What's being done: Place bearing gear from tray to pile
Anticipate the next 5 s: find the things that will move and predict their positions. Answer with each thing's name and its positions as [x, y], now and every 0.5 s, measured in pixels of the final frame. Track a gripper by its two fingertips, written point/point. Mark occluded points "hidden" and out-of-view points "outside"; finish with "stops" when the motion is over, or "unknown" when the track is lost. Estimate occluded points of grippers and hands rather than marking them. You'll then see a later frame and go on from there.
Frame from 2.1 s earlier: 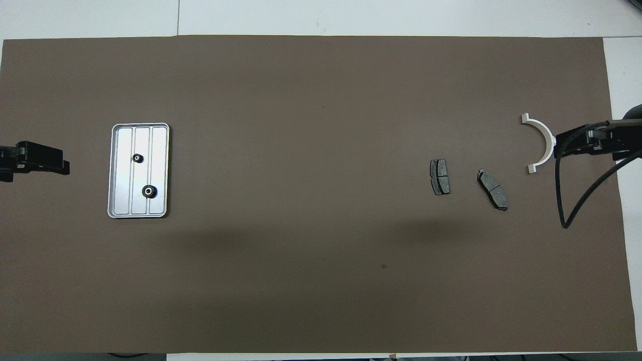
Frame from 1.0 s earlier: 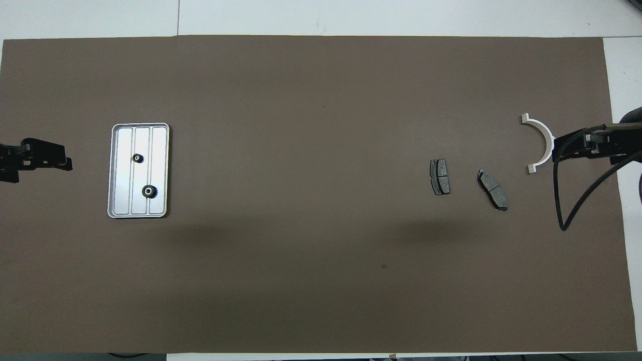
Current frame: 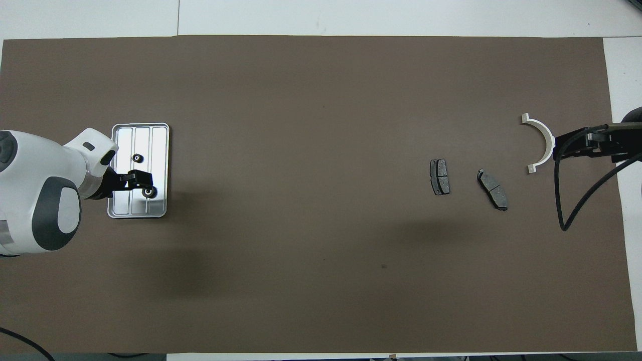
larger black bearing gear: [149, 192] [149, 192] [149, 192] [149, 192] [150, 187] [172, 176] [223, 174] hidden hidden hidden hidden
robot's left gripper: [147, 184]/[110, 192] [158, 188]/[123, 196] [159, 188]/[127, 196] [157, 188]/[133, 194] [152, 188]/[139, 191] [170, 166]/[157, 172] [249, 171]/[237, 179] [297, 168]/[286, 177] [312, 158]/[302, 166] [311, 156]/[298, 167] [296, 152]/[279, 166]
robot's right gripper: [613, 156]/[558, 154] [616, 157]/[561, 155] [616, 158]/[561, 155] [615, 158]/[560, 156] [615, 159]/[559, 157] [614, 159]/[559, 157] [613, 160]/[558, 158] [611, 162]/[556, 160] [606, 162]/[553, 159] [604, 165]/[551, 163] [590, 152]/[539, 150]

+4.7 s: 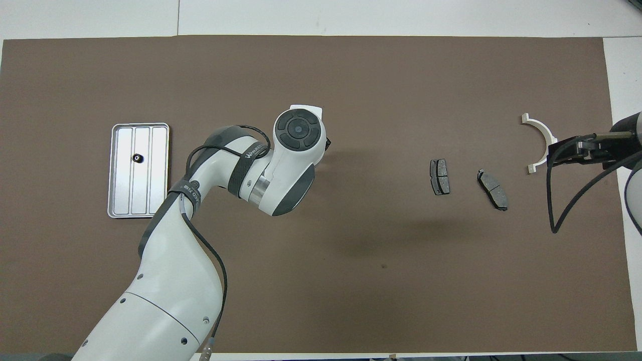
robot's left gripper: [312, 155]/[295, 169] [266, 139]/[249, 153] [193, 137]/[172, 147] [138, 140]/[119, 146] [143, 152]/[124, 157] [142, 158]/[126, 162] [140, 156]/[129, 159] stops
robot's right gripper: [604, 163]/[551, 161] [566, 135]/[517, 135] [447, 126]/[404, 127] [377, 159]/[337, 162] [347, 173]/[309, 175] [334, 161]/[298, 162] [325, 154]/[289, 154] [315, 159]/[282, 159] [318, 160]/[287, 160] [313, 162]/[289, 162] [306, 162]/[293, 162]

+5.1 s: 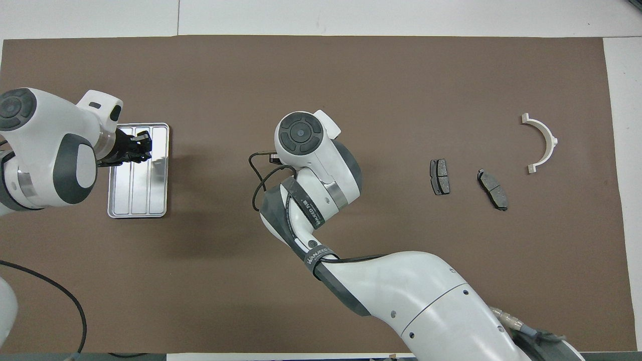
smaller black bearing gear: [144, 156] [178, 154] [252, 157] hidden hidden hidden [315, 161] stops
robot's left gripper: [145, 153]/[137, 157] [180, 150]/[172, 155] [240, 153]/[234, 160] [322, 157]/[316, 163] [317, 156]/[311, 162] [316, 142]/[294, 162] [234, 106]/[203, 135] [125, 111]/[81, 139] [69, 137]/[18, 164] [24, 155]/outside [28, 156]/outside
robot's right gripper: [306, 162]/[293, 162] [321, 157]/[308, 157] [374, 126]/[360, 127] [461, 115]/[448, 118] [493, 131]/[480, 135] [507, 139]/[495, 143] [507, 139]/[495, 144] [502, 142]/[490, 147] [504, 142]/[484, 150] [501, 128]/[462, 140] [399, 148]/[355, 153]

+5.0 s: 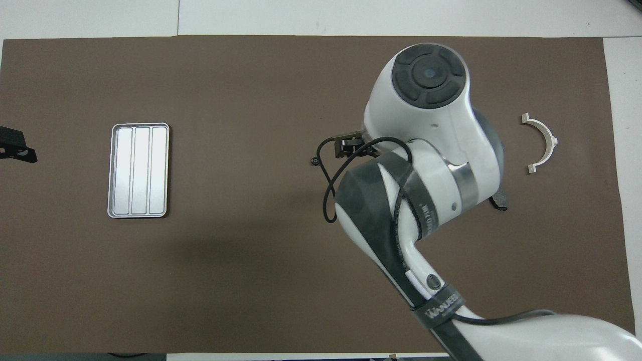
robot's left gripper: [28, 156]/outside [30, 166]/outside [35, 167]/outside [57, 168]/[2, 184] stops
robot's right gripper: [396, 150]/[352, 154] [339, 164]/[301, 164] [338, 160]/[302, 161] [334, 161]/[299, 162] [333, 160]/[300, 161] [331, 162]/[303, 163] [326, 163]/[309, 164] [322, 163]/[314, 163] [338, 156]/[330, 157] [386, 130]/[376, 131] [446, 143]/[438, 145]

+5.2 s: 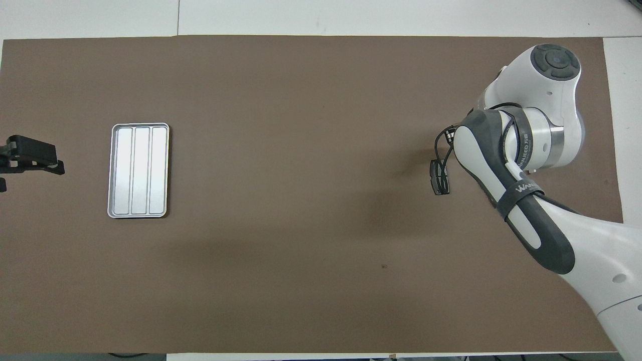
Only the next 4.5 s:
robot's right gripper: [462, 143]/[454, 145] [471, 142]/[463, 145] [471, 147]/[463, 149] [471, 150]/[463, 152] [481, 147]/[455, 154] [517, 119]/[477, 127] [623, 129]/[568, 135] [635, 162]/[580, 161] [638, 170]/[583, 169] [639, 170]/[584, 169]

